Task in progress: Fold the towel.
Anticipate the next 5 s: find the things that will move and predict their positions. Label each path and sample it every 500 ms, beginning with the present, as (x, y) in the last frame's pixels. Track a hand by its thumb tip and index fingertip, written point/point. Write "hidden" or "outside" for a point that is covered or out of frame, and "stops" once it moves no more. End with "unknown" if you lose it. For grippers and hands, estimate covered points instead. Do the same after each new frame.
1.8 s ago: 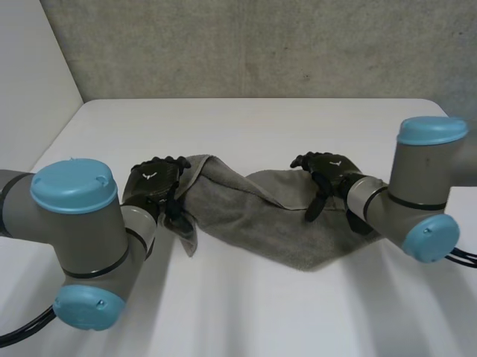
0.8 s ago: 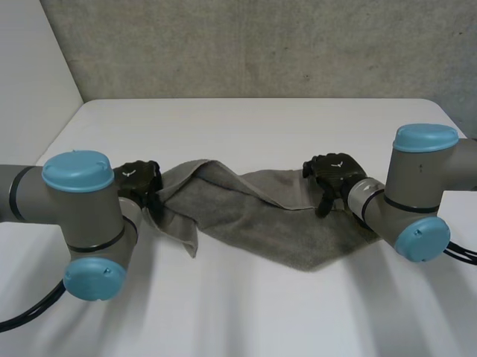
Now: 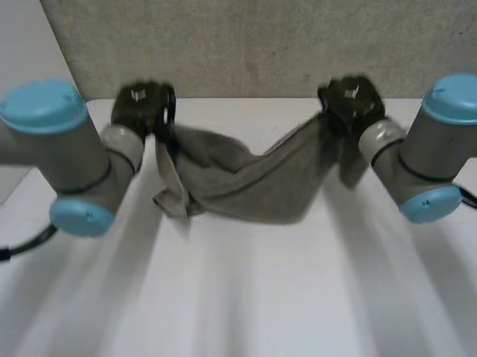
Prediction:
gray towel: (255, 173) (260, 185) (265, 200) (268, 201) (272, 202) (279, 200) (298, 188) (281, 154) (263, 144) (253, 104) (250, 142)
left robot hand: (168, 142)/(171, 123) (171, 179)/(175, 154) (174, 218)/(183, 197) (172, 222)/(184, 203) (170, 222)/(182, 203) (167, 221)/(179, 202) (168, 213)/(175, 195) (141, 143)/(149, 118) (120, 104)/(131, 77) outside (159, 171)/(171, 151)
right robot hand: (335, 132)/(323, 109) (347, 178)/(334, 159) (356, 226)/(338, 207) (362, 214)/(344, 193) (366, 191)/(351, 170) (377, 167)/(363, 146) (407, 141)/(392, 118) outside outside outside (389, 151)/(376, 132)

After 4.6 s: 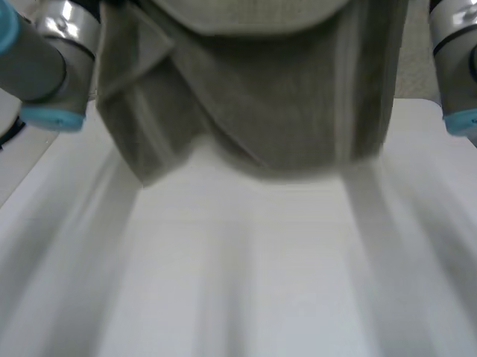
gray towel: (250, 89) (250, 155) (261, 181) (261, 176) (262, 172) (240, 183) (232, 195) (231, 199) stops
left robot hand: outside (159, 171)/(171, 151) (153, 221)/(168, 203) (136, 226)/(151, 206) (120, 217)/(133, 197) (82, 138)/(94, 110) (85, 159)/(97, 134) (94, 182)/(106, 159) (96, 185)/(109, 162) stops
right robot hand: outside (389, 151)/(376, 132) (417, 206)/(405, 186) (429, 204)/(416, 183) (444, 197)/(433, 176) outside (347, 272)/(317, 217) (343, 275)/(318, 230) (340, 272)/(316, 232) (341, 263)/(312, 220) (342, 262)/(316, 222)

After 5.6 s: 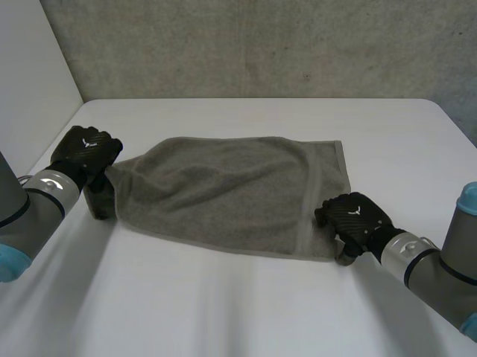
gray towel: (230, 197) (228, 194) (233, 190) (253, 189) (262, 195) (268, 182) (268, 176) (264, 180) (262, 182) (261, 181) (262, 159)
left robot hand: (98, 188)/(111, 164) (99, 190)/(112, 167) (101, 194)/(114, 171) (108, 212)/(123, 187) (122, 219)/(136, 195) (128, 163)/(140, 142) (138, 160)/(147, 135) (134, 154)/(144, 104) (133, 172)/(145, 126) (134, 205)/(148, 182) (124, 163)/(136, 139)
right robot hand: (344, 260)/(320, 224) (345, 244)/(324, 216) (366, 218)/(348, 195) (430, 183)/(414, 156) (427, 192)/(409, 166) (411, 160)/(402, 135) (398, 153)/(394, 126) (408, 139)/(403, 91) (406, 155)/(399, 113) (397, 192)/(385, 172) (409, 158)/(396, 134)

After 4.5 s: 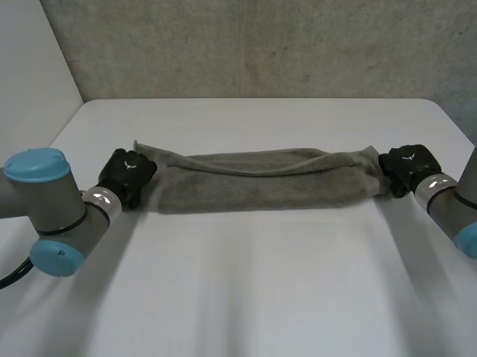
gray towel: (261, 181) (262, 159) (264, 137) (270, 148) (278, 181) (281, 205) (277, 213) (272, 221) (270, 225) (269, 222) (267, 220)
left robot hand: (134, 205)/(148, 182) (124, 163)/(136, 139) (114, 121)/(124, 95) (114, 136)/(126, 103) (123, 190)/(136, 145) (134, 216)/(150, 163) (151, 204)/(169, 146) (167, 191)/(188, 129) (204, 210)/(229, 149) (222, 241)/(240, 187) (186, 226)/(190, 176)
right robot hand: (397, 192)/(385, 172) (409, 158)/(396, 134) (420, 124)/(407, 97) (435, 138)/(421, 111) (451, 185)/(436, 160) (438, 210)/(419, 181) (379, 204)/(353, 160) (319, 197)/(287, 139) (307, 210)/(274, 145) (339, 240)/(312, 179) (340, 251)/(313, 196)

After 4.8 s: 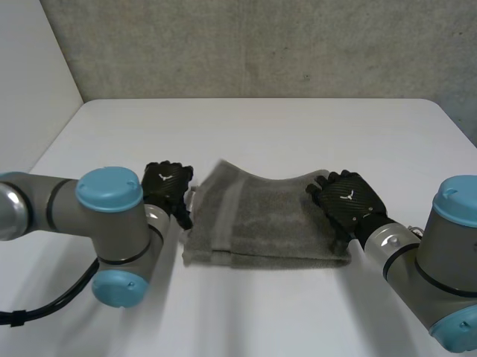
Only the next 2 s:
gray towel: (267, 219) (267, 221) (267, 222) (268, 221) (244, 218)
left robot hand: (187, 225)/(190, 176) (184, 228)/(191, 176) (181, 231)/(192, 177) (183, 223)/(195, 154) (155, 185)/(155, 108)
right robot hand: (337, 248)/(309, 190) (344, 254)/(319, 205) (351, 259)/(330, 220) (355, 251)/(335, 222) (229, 257)/(214, 232)

